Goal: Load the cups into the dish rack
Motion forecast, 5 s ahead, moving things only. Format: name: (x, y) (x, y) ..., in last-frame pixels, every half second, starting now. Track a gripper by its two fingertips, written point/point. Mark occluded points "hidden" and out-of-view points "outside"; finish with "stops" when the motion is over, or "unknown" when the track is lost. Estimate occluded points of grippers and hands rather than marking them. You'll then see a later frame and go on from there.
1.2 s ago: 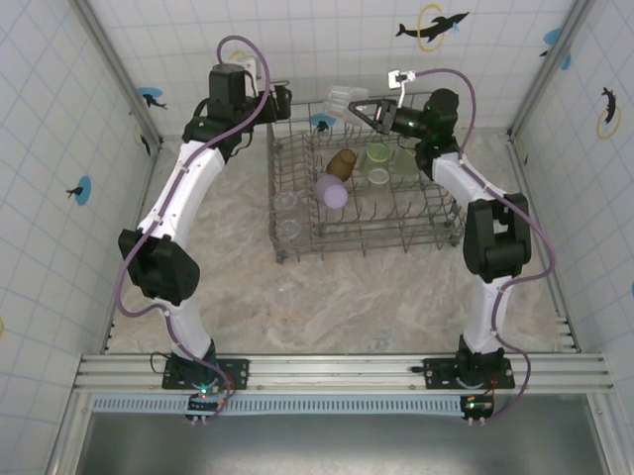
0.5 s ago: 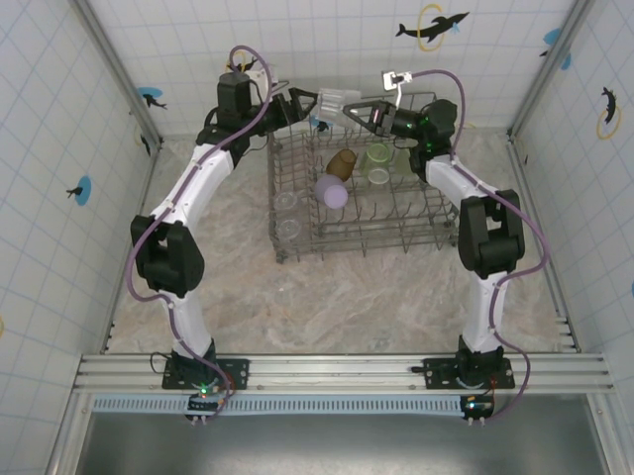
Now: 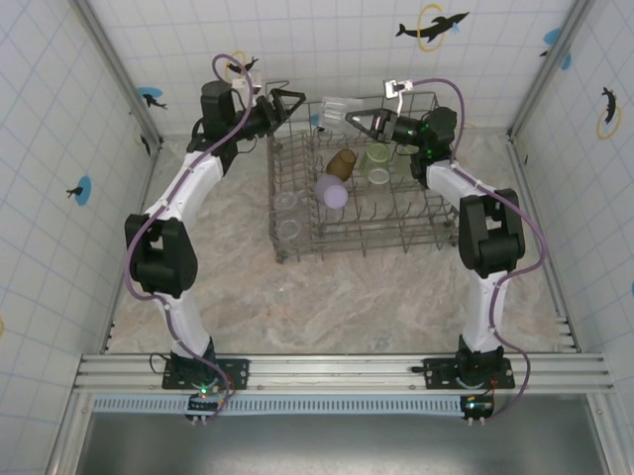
clear plastic cup: (341, 115) (326, 113) (323, 110) (320, 109) (309, 123) (296, 142) hidden hidden hidden hidden hidden
robot's left gripper: (292, 113)/(306, 98) (305, 114)/(312, 99) (315, 116)/(320, 103) (315, 114)/(320, 105) (288, 117)/(305, 114) (287, 140)/(309, 147) (287, 144)/(308, 153) (285, 158)/(305, 169) (286, 157)/(302, 173) stops
robot's right gripper: (347, 115)/(347, 115) (334, 112)/(334, 112) (329, 110)/(328, 110) (330, 113)/(329, 111) (357, 125)/(361, 121) (357, 155)/(372, 147) (362, 168)/(381, 158) (362, 172)/(382, 162) (361, 172)/(380, 163) (358, 174)/(377, 164) (357, 175)/(375, 165)

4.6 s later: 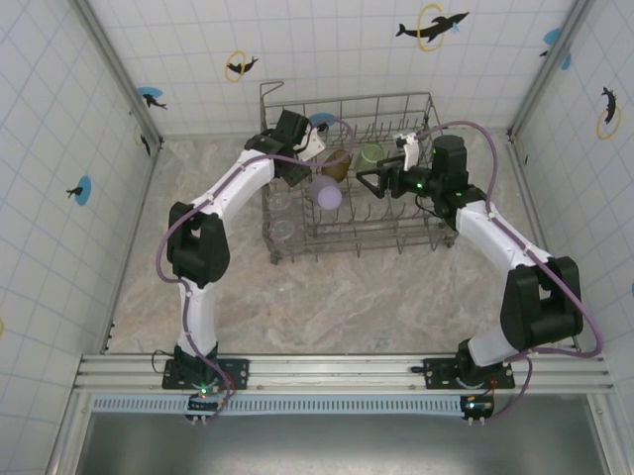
clear plastic cup: hidden hidden hidden hidden (277, 172) (275, 185) stops
clear plastic cup: (280, 203) (280, 203) (279, 203) (279, 203) (279, 203) (278, 215) stops
clear plastic cup: (282, 231) (282, 231) (281, 231) (281, 231) (281, 231) (283, 245) stops
clear plastic cup: (371, 180) (371, 180) (371, 180) (371, 180) (371, 180) (369, 189) stops
robot's left gripper: (285, 157)/(299, 174) (285, 155)/(300, 172) (281, 157)/(297, 173) (276, 153)/(300, 176) (283, 149)/(310, 168) (259, 82)/(298, 99) (212, 115)/(252, 116) (160, 183)/(196, 168) (166, 241)/(198, 224) (176, 259)/(208, 247) (184, 253)/(216, 245)
robot's right gripper: (358, 174)/(377, 164) (357, 175)/(376, 165) (356, 176)/(375, 166) (356, 174)/(375, 164) (355, 173)/(375, 162) (375, 157)/(398, 150) (413, 144)/(442, 143) (473, 187)/(504, 203) (478, 218)/(508, 236) (467, 250)/(499, 266) (461, 237)/(495, 250)

